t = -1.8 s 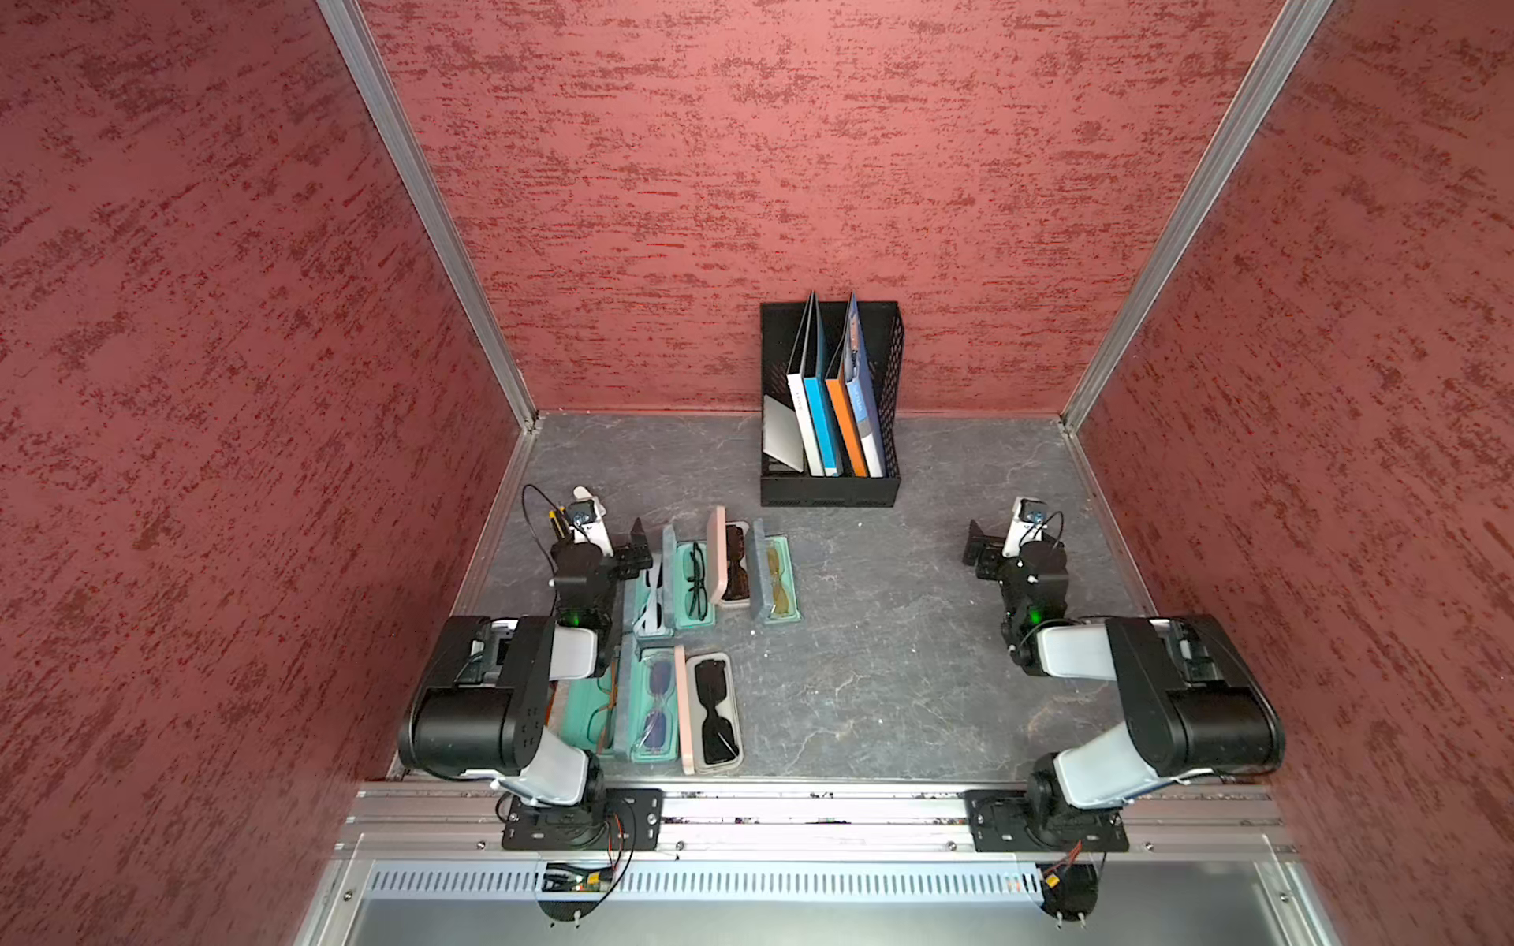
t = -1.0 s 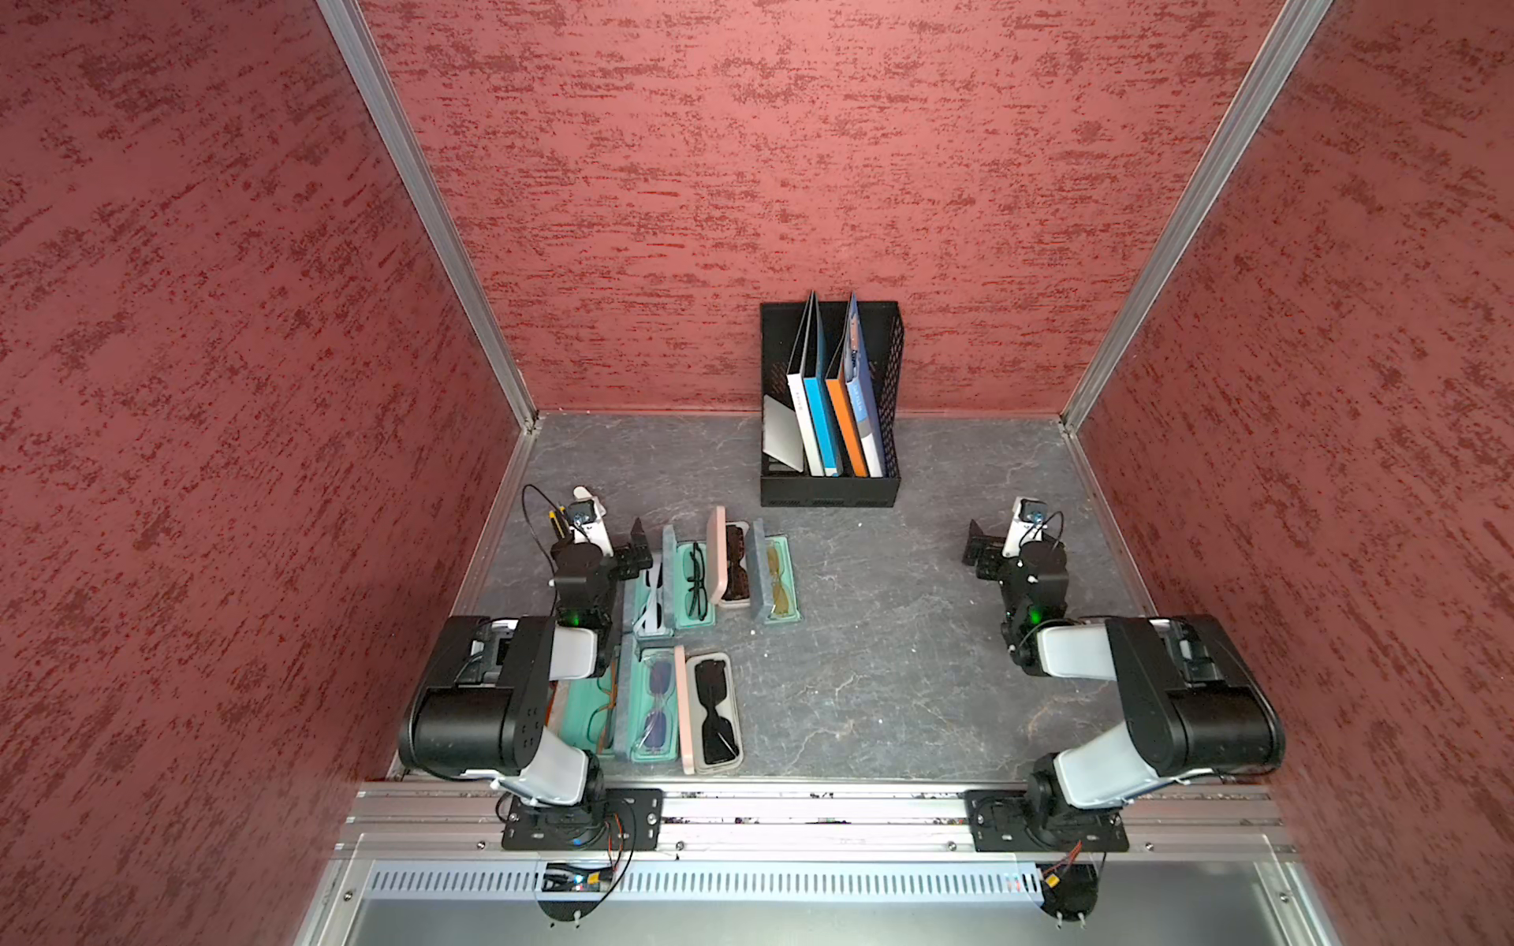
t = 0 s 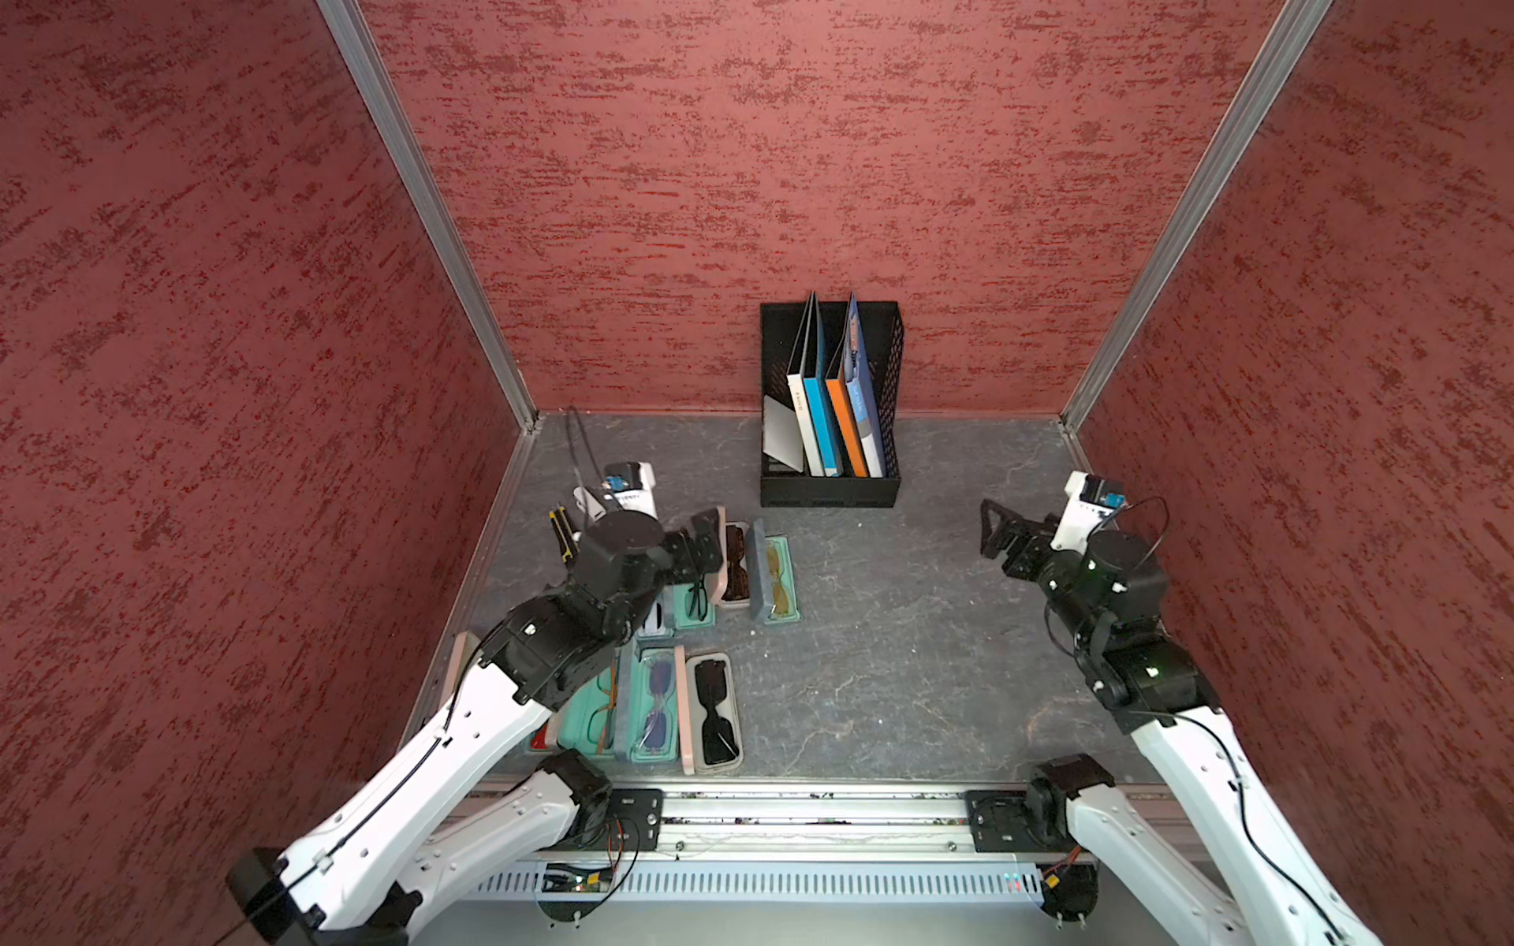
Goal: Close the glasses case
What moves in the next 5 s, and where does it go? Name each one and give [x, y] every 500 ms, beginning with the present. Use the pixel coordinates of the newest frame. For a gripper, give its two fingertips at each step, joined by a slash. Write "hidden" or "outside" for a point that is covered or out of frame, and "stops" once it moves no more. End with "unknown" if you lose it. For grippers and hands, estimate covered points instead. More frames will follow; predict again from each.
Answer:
pink glasses case with black sunglasses: [710, 712] [710, 712] [710, 712] [710, 712] [710, 712] [710, 712] [710, 712] [731, 708] [767, 698] [823, 688] [847, 688]
robot's left gripper: [651, 524]/[717, 515] [687, 623]/[757, 619] [645, 697]/[704, 691] [658, 713]/[687, 712] [674, 711]/[702, 710] [673, 714]/[701, 713] [673, 716]/[700, 715] [683, 713]/[710, 713] [711, 707]/[737, 709] [746, 700]/[772, 704] [785, 696]/[811, 701]
robot's right gripper: [983, 506]/[1041, 518] [850, 626]/[897, 612] [793, 700]/[835, 675] [759, 708]/[786, 695] [735, 703]/[752, 696] [730, 704]/[746, 697] [732, 698]/[738, 696] [741, 694]/[744, 694] [789, 687]/[790, 687] [847, 679]/[848, 679] [873, 680]/[877, 680]

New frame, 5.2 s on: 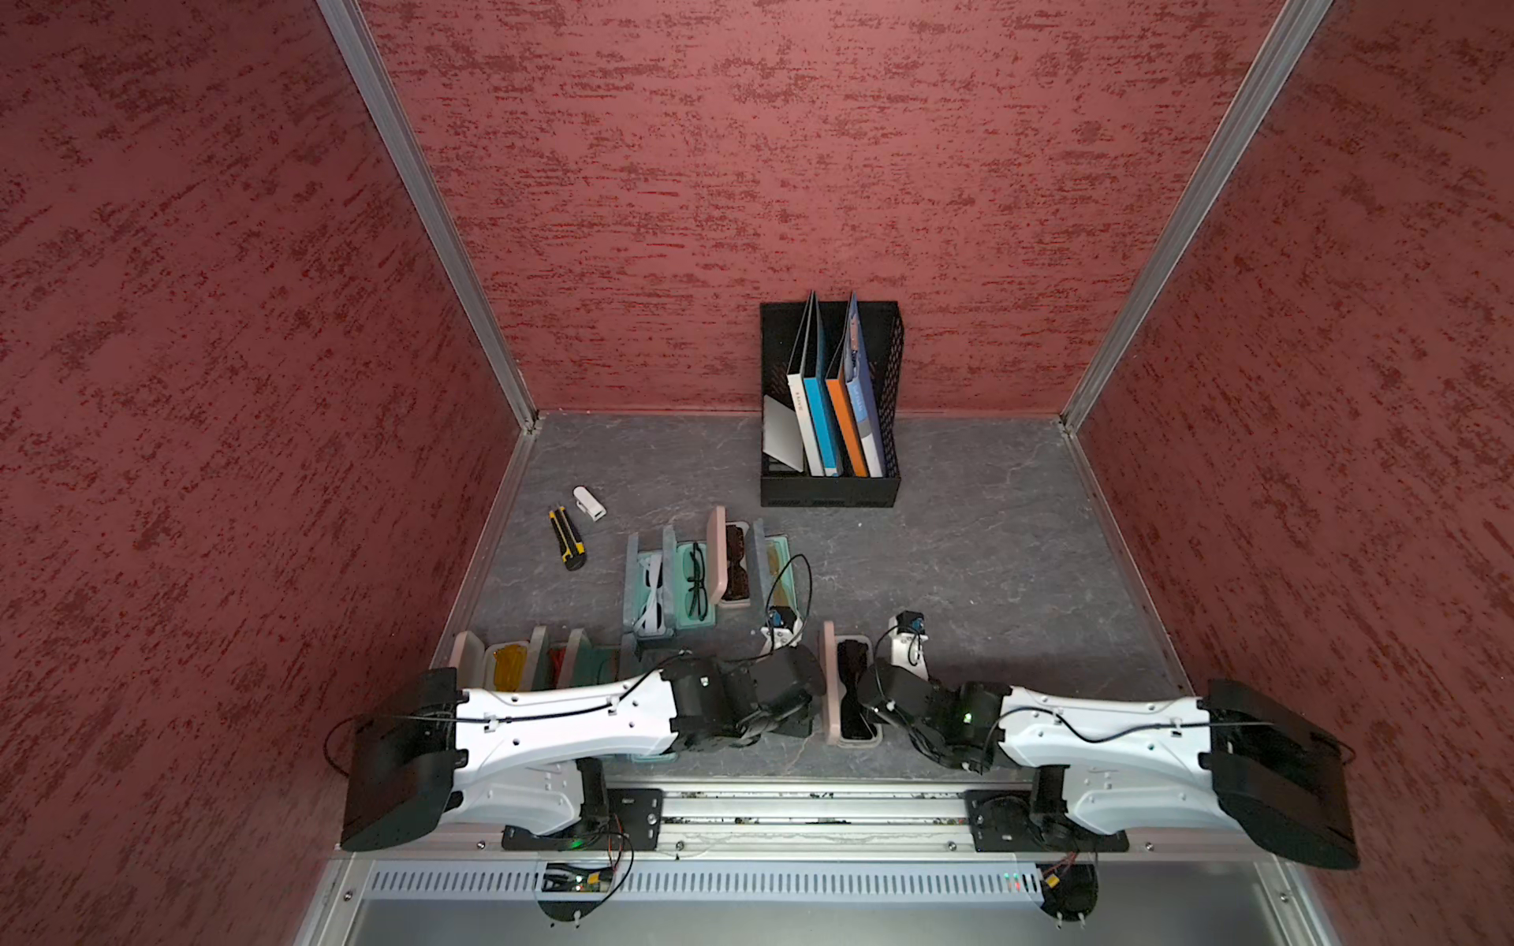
pink glasses case with black sunglasses: [852, 688] [852, 688] [852, 688] [852, 688] [855, 688] [856, 688] [858, 688] [859, 688] [859, 688] [861, 688] [900, 652]
robot's left gripper: [791, 695]/[818, 699] [793, 695]/[819, 698] [807, 692]/[829, 694] [817, 690]/[834, 692] [835, 688]/[838, 688] [854, 687]/[856, 687] [851, 688]/[855, 689] [762, 660]/[810, 661] [731, 680]/[785, 685] [721, 681]/[775, 685] [713, 686]/[766, 690]
robot's right gripper: [872, 677]/[879, 678] [869, 672]/[891, 674] [894, 686]/[908, 688] [887, 704]/[890, 705] [883, 702]/[886, 702] [885, 705]/[886, 705] [904, 682]/[915, 685] [861, 700]/[909, 696] [839, 700]/[897, 690] [837, 696]/[893, 688] [889, 649]/[933, 651]

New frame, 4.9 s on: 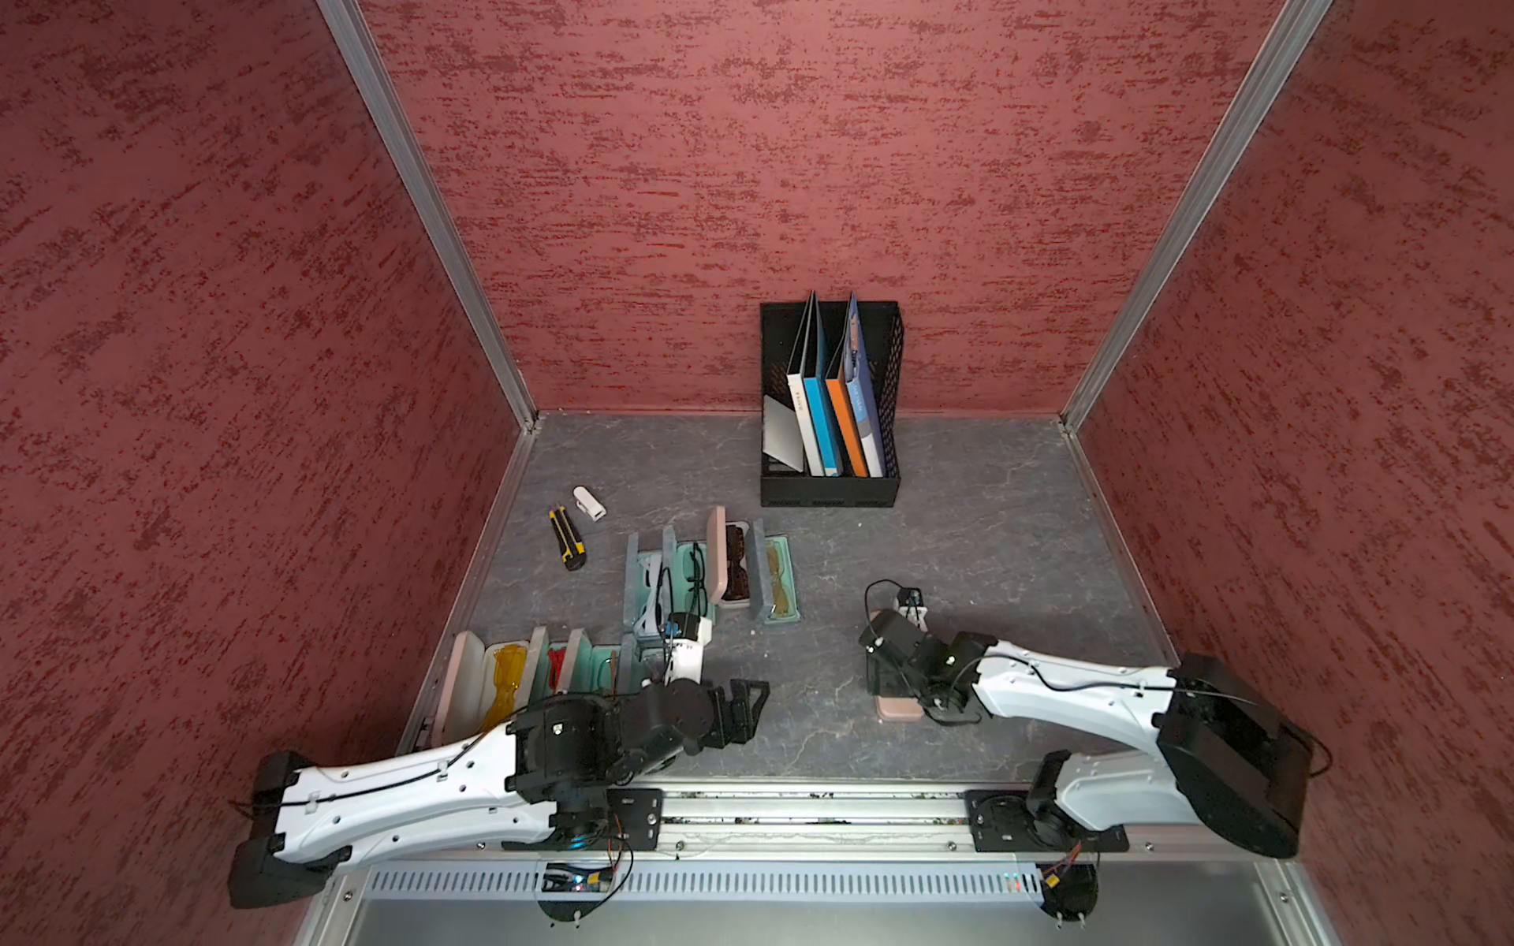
pink glasses case with black sunglasses: [897, 667] [913, 601] stops
grey and teal case with purple glasses: [651, 702] [651, 702] [651, 702] [651, 702] [651, 702] [656, 702] [696, 700] [741, 697] [795, 693] [825, 691] [834, 689]
robot's left gripper: [715, 685]/[767, 689] [706, 691]/[761, 694] [662, 673]/[720, 667] [627, 682]/[679, 676] [610, 680]/[658, 668] [622, 697]/[662, 688] [656, 704]/[683, 701] [712, 707]/[736, 709] [771, 701]/[794, 705] [803, 693]/[828, 699] [805, 689]/[837, 696]
robot's right gripper: [875, 664]/[922, 665] [882, 587]/[932, 587] [847, 589]/[897, 580] [773, 702]/[821, 684] [783, 695]/[829, 677] [798, 699]/[845, 681] [800, 702]/[847, 684] [807, 705]/[855, 688] [833, 701]/[881, 690] [856, 698]/[904, 692] [863, 702]/[912, 699]

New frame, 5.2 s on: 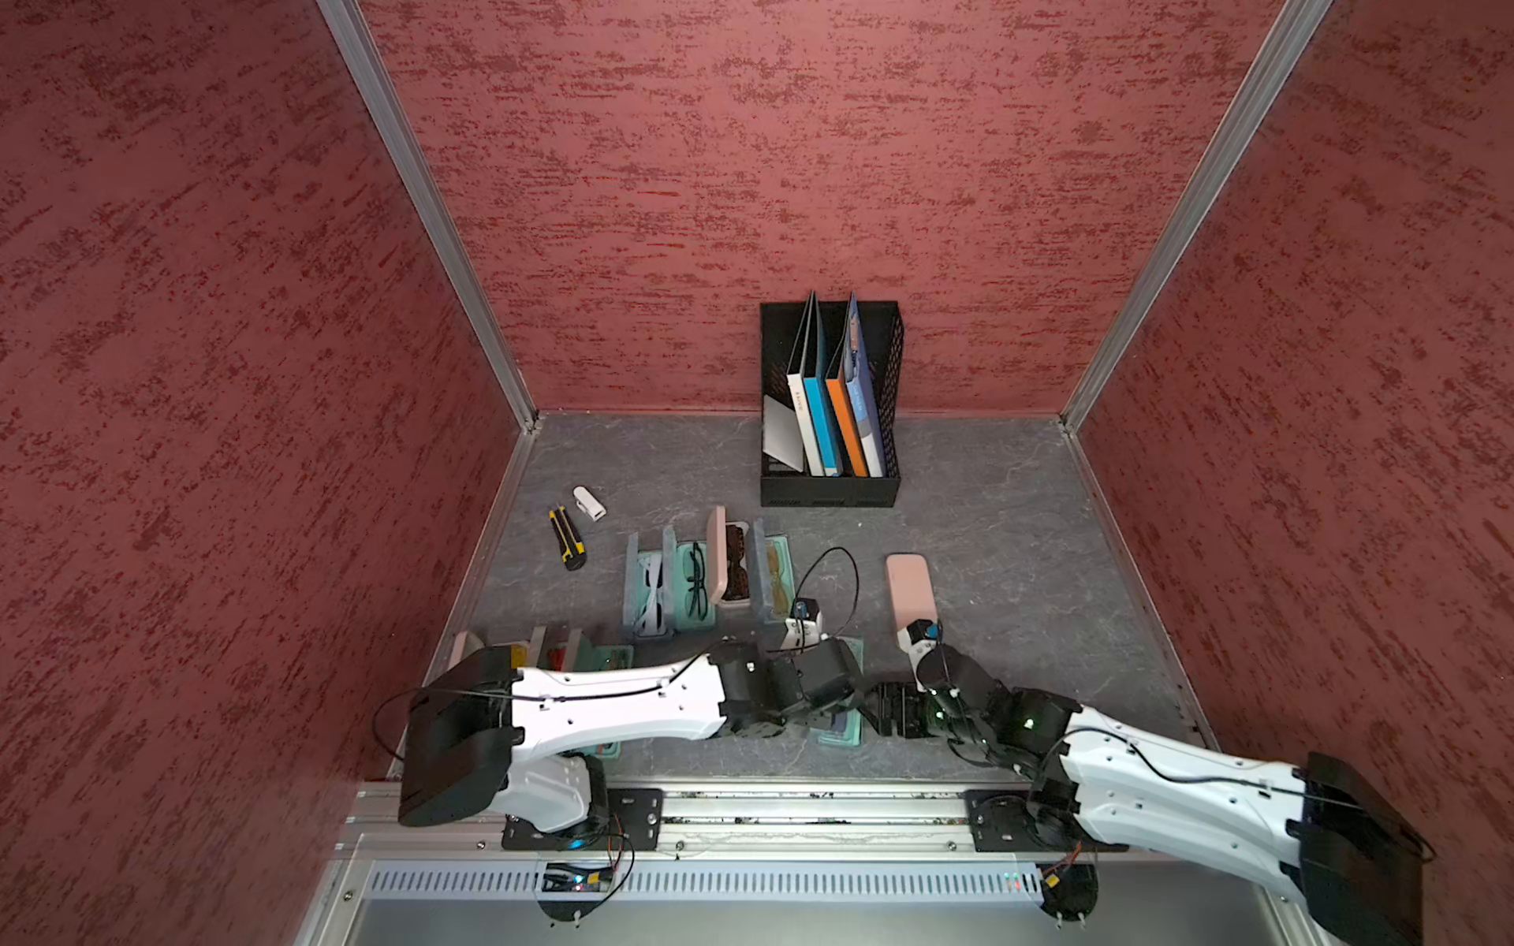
robot's left gripper: [796, 684]/[832, 691] [775, 689]/[803, 694] [793, 679]/[821, 685] [805, 683]/[824, 687] [804, 688]/[820, 691] [819, 685]/[829, 687] [829, 684]/[835, 685] [834, 683]/[840, 684] [840, 684]/[846, 685] [840, 691]/[846, 692] [827, 691]/[856, 696]
robot's right gripper: [859, 702]/[901, 701] [854, 693]/[876, 693] stops

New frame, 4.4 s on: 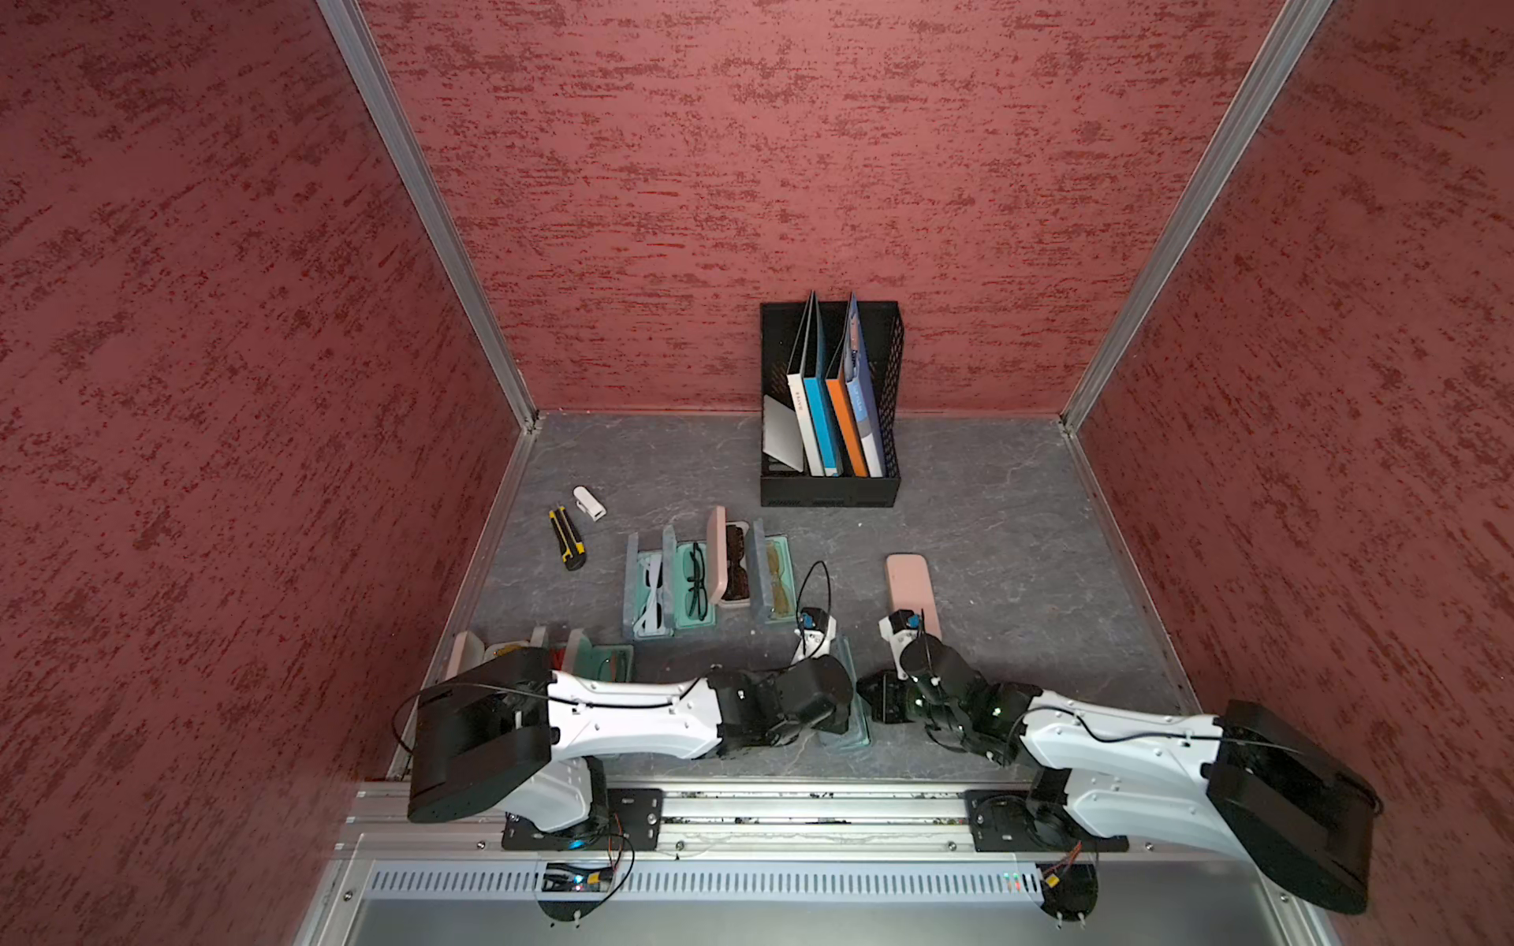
grey and teal case with purple glasses: [842, 693] [848, 692] [854, 691] [863, 691] [887, 683] [894, 683] [893, 683] [880, 671] [854, 617] [868, 605] [866, 603]
robot's left gripper: [842, 687]/[848, 688] [834, 695]/[847, 697] [819, 692]/[859, 698] [820, 700]/[860, 707] [826, 698]/[867, 704] [808, 693]/[855, 700] [783, 709]/[838, 721] [754, 710]/[806, 720] [741, 712]/[792, 722] [725, 710]/[779, 718] [713, 674]/[761, 669]
robot's right gripper: [860, 687]/[860, 687] [860, 687]/[863, 687] [873, 683]/[882, 683] [888, 689]/[918, 691] [900, 669]/[943, 675] [892, 684]/[937, 687] [880, 724]/[934, 712] [853, 701]/[897, 691] [836, 628]/[873, 626] [846, 615]/[899, 613] [792, 605]/[831, 603]

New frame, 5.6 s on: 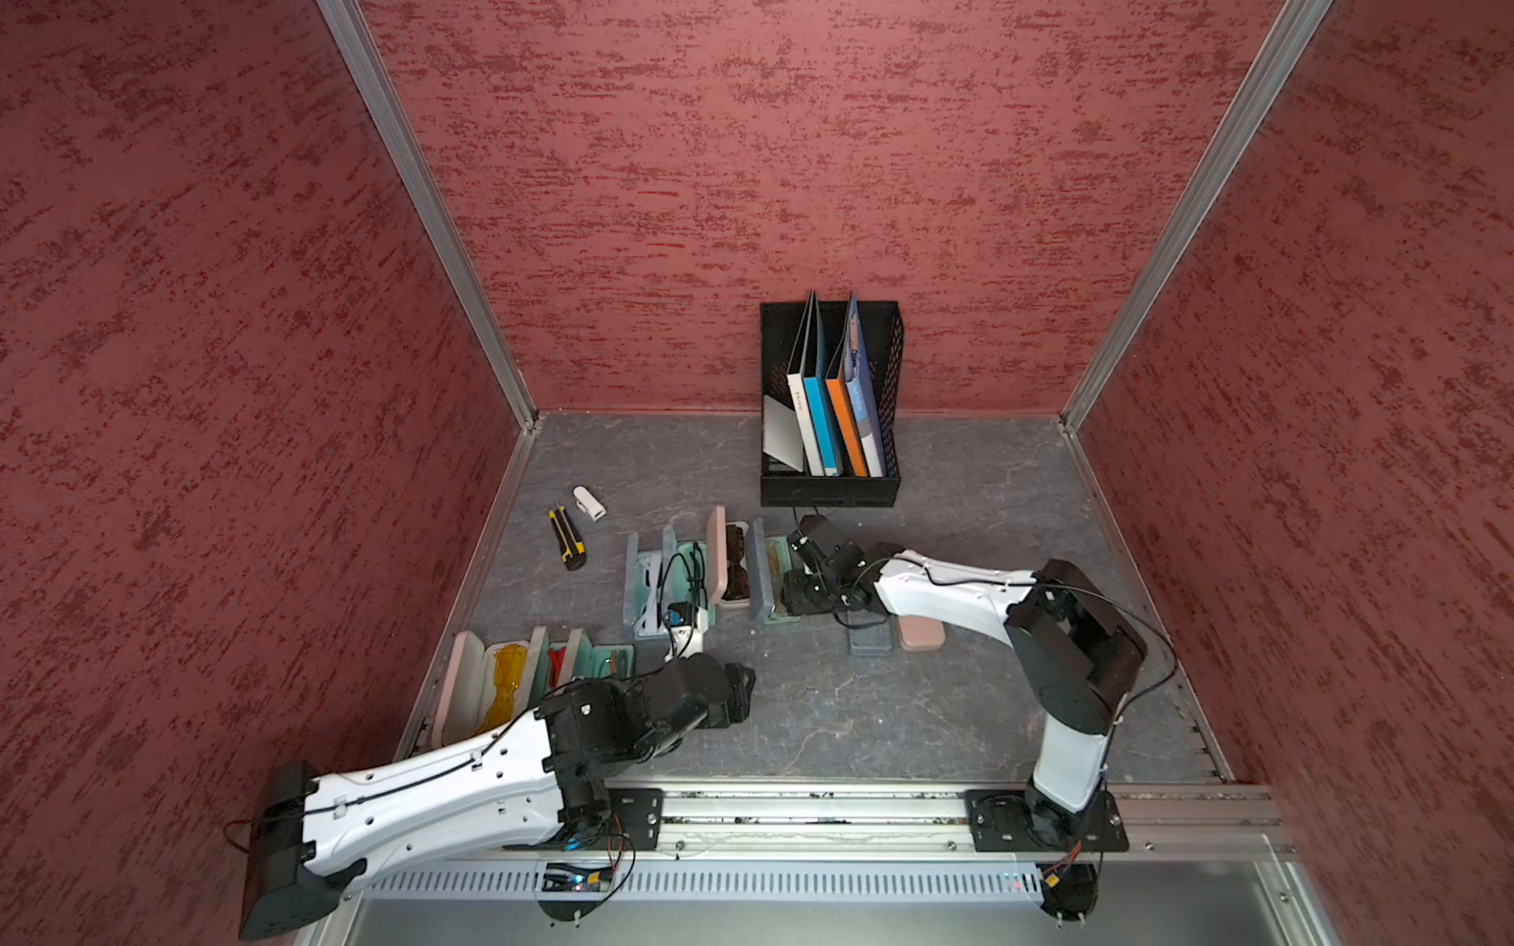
grey and teal case with yellow glasses: [776, 575] [774, 575] [791, 596] [797, 617] [799, 637] [801, 656] [802, 661] [805, 665] [820, 667] [829, 668] [833, 662]
robot's left gripper: [707, 679]/[753, 676] [709, 678]/[756, 677] [715, 672]/[761, 673] [740, 672]/[787, 676] [751, 695]/[787, 698] [751, 691]/[785, 692] [768, 673]/[793, 673] [792, 669]/[799, 669] [811, 671]/[815, 671] [802, 667]/[812, 669] [785, 673]/[818, 677]
robot's right gripper: [787, 594]/[814, 592] [796, 588]/[806, 588] [810, 611]/[815, 611] [818, 663]/[824, 662] [816, 697]/[825, 696] [814, 697]/[824, 696] [815, 697]/[831, 695] [824, 699]/[829, 699] [832, 696]/[846, 695] [854, 691]/[873, 690] [827, 691]/[846, 691]

